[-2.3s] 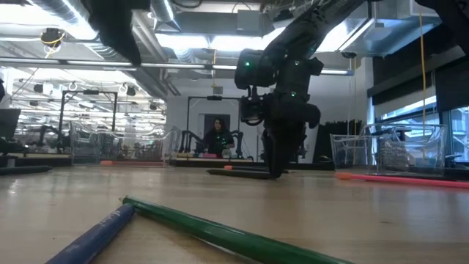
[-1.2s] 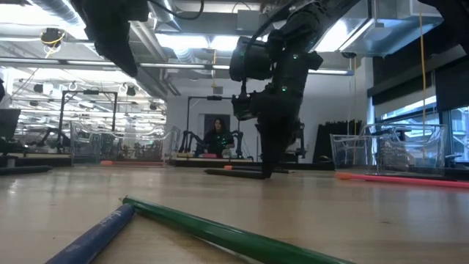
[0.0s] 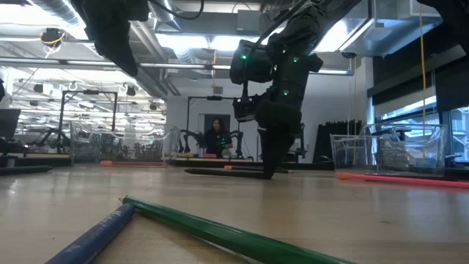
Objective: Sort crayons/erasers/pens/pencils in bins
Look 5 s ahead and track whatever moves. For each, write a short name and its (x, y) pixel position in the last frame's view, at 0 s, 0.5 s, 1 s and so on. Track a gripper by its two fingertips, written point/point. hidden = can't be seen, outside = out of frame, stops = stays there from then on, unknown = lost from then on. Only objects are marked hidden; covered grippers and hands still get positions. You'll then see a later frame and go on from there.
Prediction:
robot's right gripper: (269, 181)/(269, 181) (268, 180)/(268, 180) (268, 166)/(268, 166) (268, 160)/(268, 160) (267, 160)/(267, 160) (260, 157)/(259, 158) (257, 169)/(256, 169) (260, 179)/(260, 177) (259, 179)/(259, 178) stops

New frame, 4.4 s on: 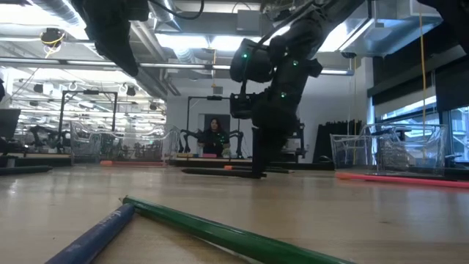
robot's left gripper: (135, 75)/(136, 73) (135, 75)/(136, 73) (135, 75)/(136, 73) (140, 86)/(139, 83) (145, 102)/(144, 100) (142, 107)/(141, 104) stops
robot's right gripper: (257, 177)/(257, 177) (258, 176)/(258, 176) (258, 176)/(258, 176) (258, 176)/(258, 176) (259, 176)/(260, 178) (268, 177)/(267, 179) (270, 180)/(267, 181) (270, 171)/(268, 173) (279, 173)/(276, 175) (278, 179)/(274, 178) (279, 184)/(274, 183)

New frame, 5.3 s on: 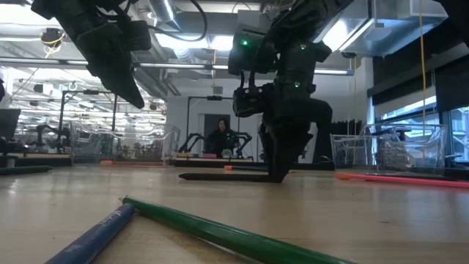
black pen: (229, 177) (228, 177) (227, 177) (226, 177) (224, 174) (221, 170) (218, 166) (209, 152) (219, 135) (251, 116) hidden
robot's right gripper: (278, 185)/(274, 184) (277, 185)/(275, 185) (276, 185)/(276, 185) (277, 185)/(276, 185) (269, 179)/(268, 179) (263, 165)/(263, 165) (261, 157)/(261, 158) (249, 144)/(249, 144) (256, 126)/(256, 126) (273, 97)/(274, 97) (314, 62)/(314, 62)

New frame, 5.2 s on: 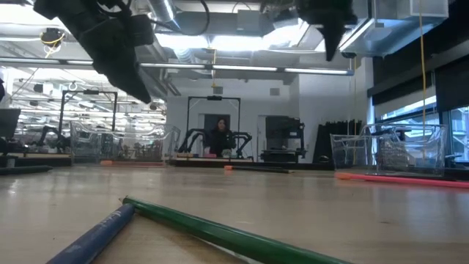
robot's right gripper: (330, 61)/(330, 61) (355, 68)/(355, 68) (356, 65)/(356, 65) (352, 72)/(356, 76) (367, 107)/(370, 110) (378, 147)/(376, 148) (365, 165)/(358, 164) (365, 154)/(364, 154) (380, 150)/(387, 150) (373, 151)/(385, 152) (378, 177)/(387, 173)

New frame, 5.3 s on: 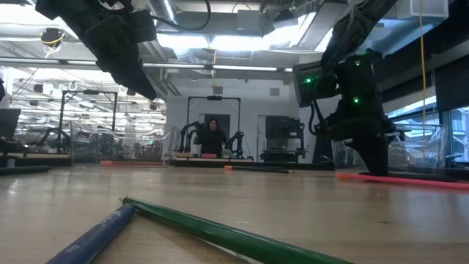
black pen: (402, 175) (402, 175) (400, 175) (391, 174) (377, 159) (365, 127) (358, 97) (374, 114) (387, 140) (394, 155) (399, 170)
robot's left gripper: (154, 98)/(154, 95) (154, 98)/(154, 95) (154, 98)/(154, 95) (154, 97)/(154, 95) (154, 98)/(154, 95) (154, 98)/(154, 95) (154, 98)/(154, 96) (170, 84)/(170, 82) (175, 78)/(175, 77) stops
robot's right gripper: (378, 184)/(383, 180) (377, 183)/(379, 182) (376, 183)/(378, 182) (369, 178)/(371, 177) (358, 167)/(360, 166) (336, 136)/(338, 136) (338, 90)/(341, 91) (353, 104)/(356, 104) (368, 134)/(371, 134) (367, 134)/(372, 134) (353, 114)/(361, 115)

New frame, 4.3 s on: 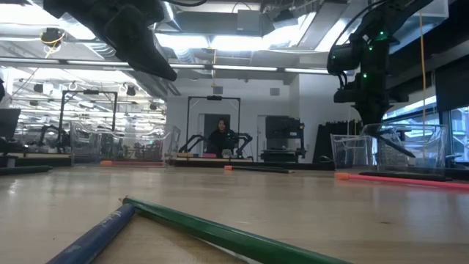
black pen: (405, 176) (405, 176) (405, 176) (405, 176) (405, 176) (405, 176) (405, 176) (410, 176) (421, 177) stops
black pen: (389, 144) (399, 168) stops
robot's right gripper: (368, 134)/(372, 134) (365, 133)/(374, 133) (344, 97)/(350, 100) (387, 101)/(396, 103) (443, 150)/(450, 150) (442, 176)/(447, 173) (428, 176)/(430, 174) (430, 177)/(433, 175) (432, 180)/(435, 180) (430, 180)/(432, 179) (430, 180)/(431, 179)

